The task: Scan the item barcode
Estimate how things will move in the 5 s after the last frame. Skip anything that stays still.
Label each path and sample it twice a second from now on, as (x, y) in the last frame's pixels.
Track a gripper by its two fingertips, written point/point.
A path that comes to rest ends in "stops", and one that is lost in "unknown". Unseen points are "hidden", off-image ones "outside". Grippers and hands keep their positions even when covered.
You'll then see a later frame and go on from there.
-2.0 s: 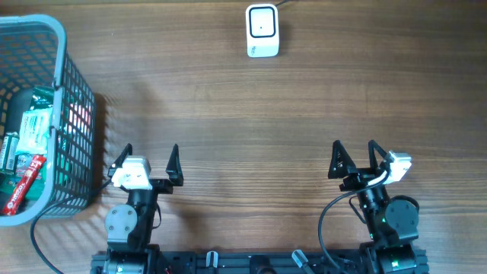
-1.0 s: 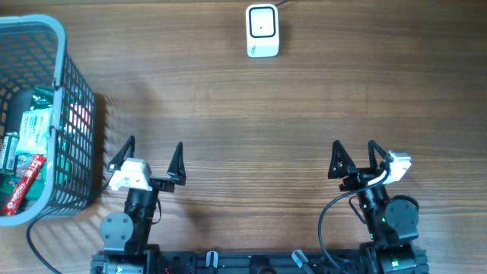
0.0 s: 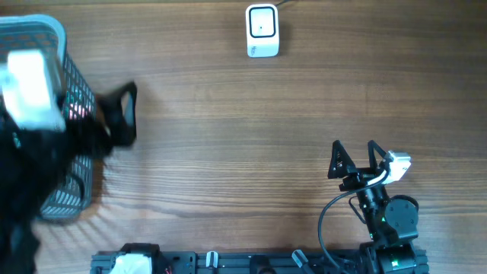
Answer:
robot's left gripper: (69, 83)/(131, 82) (33, 56)/(84, 23) outside outside/(4, 129) (28, 184)/(39, 144) (47, 194)/(58, 156) (57, 196)/(67, 161) (62, 190)/(67, 169) (41, 176)/(48, 154) outside (5, 58)/(21, 35)

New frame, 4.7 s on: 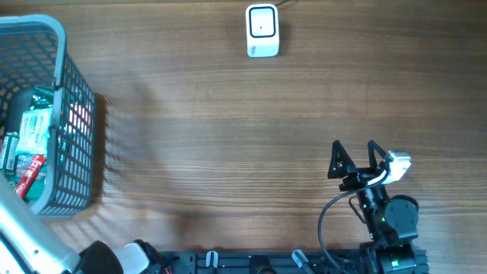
small jar with green lid: hidden hidden (195, 62) (285, 123) (291, 130) (295, 136) (296, 136) (298, 137) stops
robot's left gripper: outside (53, 44)/(73, 25) (193, 61)/(218, 56) (274, 112)/(296, 118) (283, 126)/(301, 137) (289, 125)/(313, 141) (282, 123)/(314, 135) (289, 130)/(324, 133) (288, 134)/(317, 132) (287, 130)/(310, 135) (274, 126)/(301, 150)

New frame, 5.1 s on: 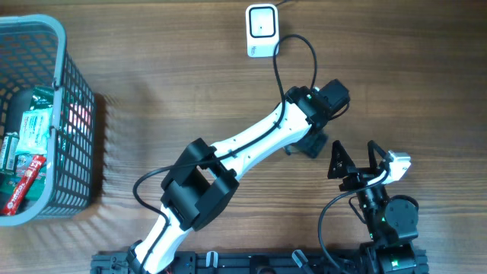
robot's left gripper: (279, 125)/(309, 146) (297, 121)/(329, 128) (289, 135)/(318, 133) (295, 138)/(315, 136) (288, 132)/(311, 147) (287, 126)/(320, 141) (290, 130)/(325, 123) (287, 138)/(315, 131) (290, 130)/(314, 140) (291, 125)/(324, 139) (287, 133)/(319, 130)

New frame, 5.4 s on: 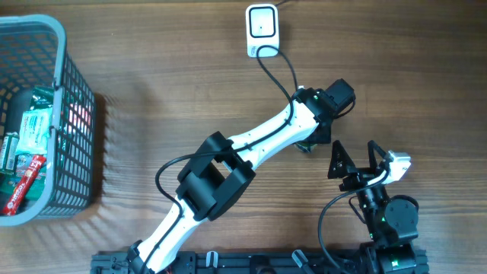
small jar with green lid: (306, 137) (315, 144) stops
robot's left gripper: (298, 135)/(319, 136) (309, 131)/(330, 151) (311, 135)/(330, 149) (304, 139)/(330, 149) (306, 143)/(328, 150) (306, 147)/(334, 150) (295, 125)/(333, 126) (181, 29)/(224, 18) outside outside/(18, 96) (14, 135)/(46, 112)

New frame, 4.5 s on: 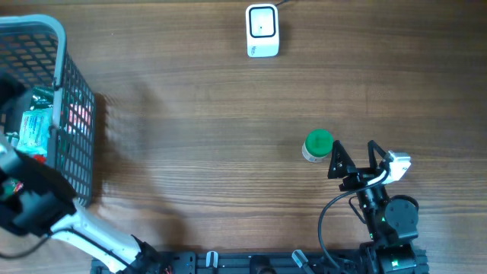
light teal soft packet: (34, 132) (35, 132) (35, 132) (24, 122) (10, 81) (121, 85) (194, 132) (204, 145) stops
robot's left gripper: outside/(18, 96) (14, 135)/(46, 112) (34, 134)/(52, 121) (24, 113)/(25, 112) outside (133, 74)/(134, 72) (203, 129)/(215, 127) (177, 138)/(214, 131) (174, 135)/(211, 135) (176, 141)/(206, 140) (187, 144)/(214, 144)

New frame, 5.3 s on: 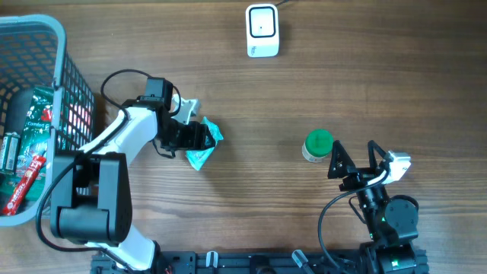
light teal soft packet: (203, 144) (205, 141) (207, 138) (208, 135) hidden hidden hidden (230, 148) stops
robot's left gripper: (193, 145)/(213, 145) (205, 147)/(205, 147) (180, 128)/(180, 128) (204, 138)/(204, 138) (207, 139)/(211, 140) (219, 141)/(222, 142) (238, 153)/(241, 154) (231, 123)/(231, 123) (231, 143)/(232, 143) (234, 144)/(236, 144) (236, 115)/(246, 115)

